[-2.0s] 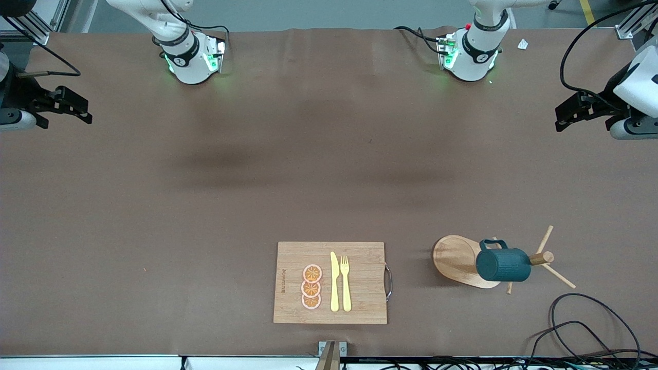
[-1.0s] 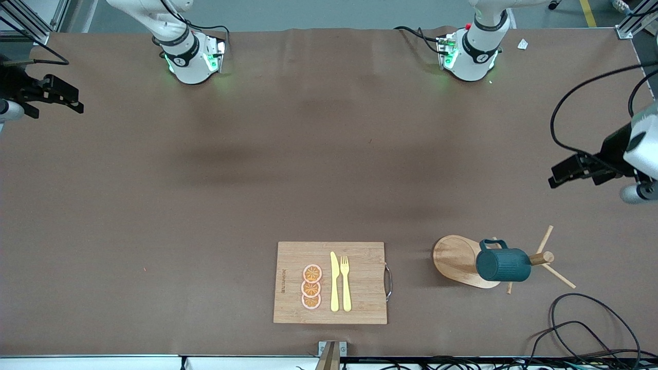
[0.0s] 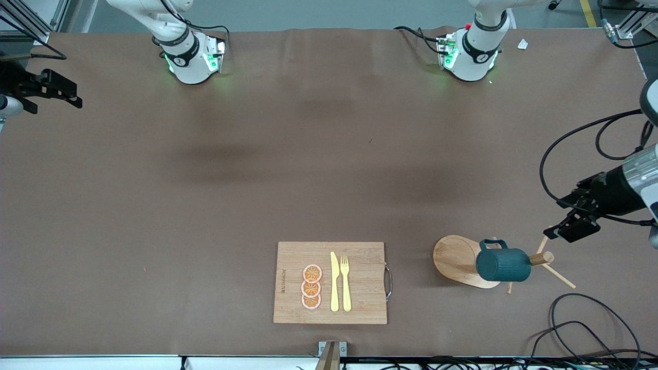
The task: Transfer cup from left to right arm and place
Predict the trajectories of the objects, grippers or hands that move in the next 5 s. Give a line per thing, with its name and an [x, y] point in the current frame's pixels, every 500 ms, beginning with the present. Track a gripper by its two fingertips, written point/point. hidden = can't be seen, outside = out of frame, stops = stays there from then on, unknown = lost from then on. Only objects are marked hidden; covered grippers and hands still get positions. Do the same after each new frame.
dark teal cup: [503, 263] [503, 263] [503, 263] [503, 263] [502, 263] [500, 264] [498, 265] [482, 259] [444, 241] [406, 224] [366, 209]
robot's left gripper: [549, 234]/[560, 206] [527, 243]/[538, 212] [517, 243]/[532, 215] [524, 269]/[524, 235] [525, 280]/[515, 244] [513, 283]/[503, 248] [506, 284]/[497, 252] [501, 283]/[493, 253] [474, 264]/[473, 233] [398, 234]/[412, 210] [349, 212]/[373, 197]

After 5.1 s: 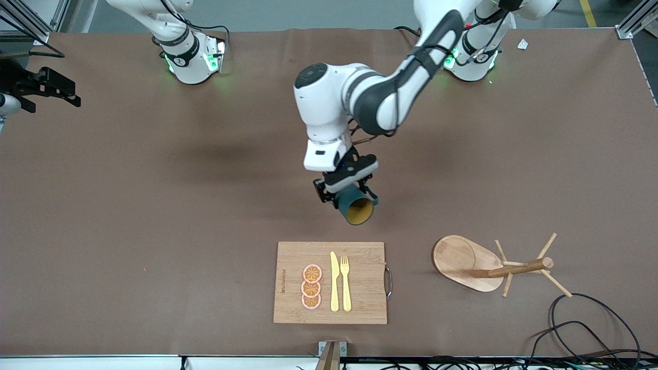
dark teal cup: [356, 206] [338, 193] [330, 190] [327, 186] stops
robot's left gripper: [338, 206]/[362, 193] [323, 195]/[347, 184] [316, 193]/[338, 184] [315, 190]/[337, 181] [304, 177]/[329, 168] [296, 153]/[321, 141] [327, 156]/[357, 137] [444, 182]/[479, 161] [547, 176]/[588, 161] [560, 141]/[605, 137] [555, 132]/[600, 128]
robot's right gripper: [37, 109]/[78, 103] [37, 109]/[78, 103] [37, 109]/[78, 103] [36, 108]/[78, 103] [24, 105]/[65, 100] [24, 108]/[64, 103] [49, 111]/[81, 110] [107, 126]/[139, 133] [183, 141]/[216, 144] [249, 154]/[281, 157] [279, 169]/[310, 167]

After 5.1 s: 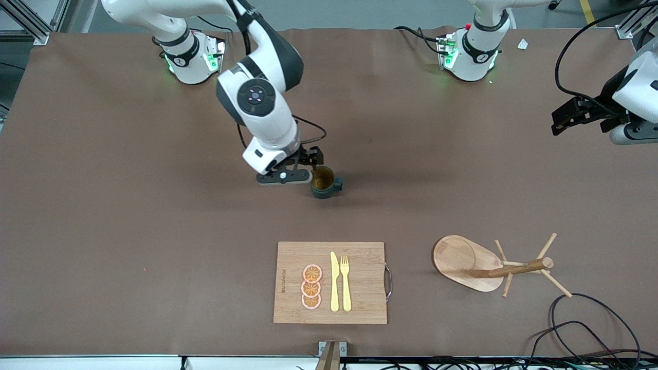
dark teal cup: [324, 182] [324, 182] [324, 182] [324, 182] [320, 181] [303, 179] [285, 176] [245, 175] [190, 176] [161, 180] [138, 183]
robot's left gripper: [555, 131]/[600, 129] [557, 133]/[602, 131] [562, 136]/[607, 134] [563, 131]/[608, 130] [565, 126]/[611, 125] stops
robot's right gripper: [283, 169]/[314, 167] [293, 180]/[322, 177] [295, 185]/[323, 182] [296, 184]/[322, 182] [305, 181]/[321, 180] [311, 181]/[313, 181] [292, 179]/[293, 179] [221, 176]/[222, 175] [175, 179]/[176, 178] [130, 189]/[131, 188] [122, 191]/[123, 191]

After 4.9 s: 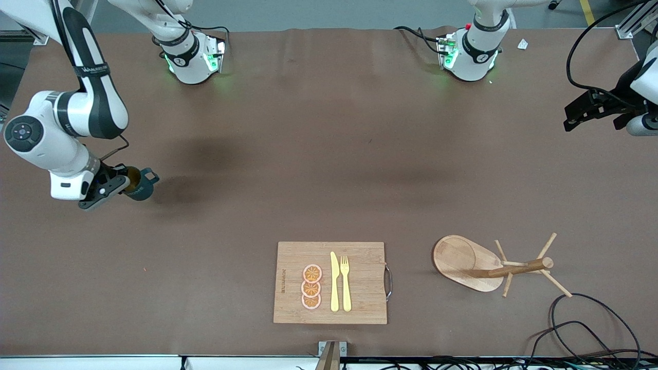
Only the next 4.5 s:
dark teal cup: [138, 183] [137, 183] [136, 188] [147, 189] stops
robot's left gripper: [567, 128]/[613, 126] [567, 128]/[613, 126] [567, 128]/[613, 126] [565, 128]/[610, 126] [565, 128]/[610, 126] [565, 128]/[611, 126] [565, 127]/[611, 126] [558, 127]/[603, 126] [551, 123]/[597, 123] [552, 121]/[598, 121]
robot's right gripper: [119, 191]/[120, 190] [126, 193]/[127, 192] [128, 199]/[129, 198] [141, 200]/[141, 199] [143, 208]/[144, 197] [136, 216]/[138, 188] [84, 192]/[100, 161] [54, 180]/[87, 157] [49, 165]/[90, 155] [44, 141]/[86, 135]

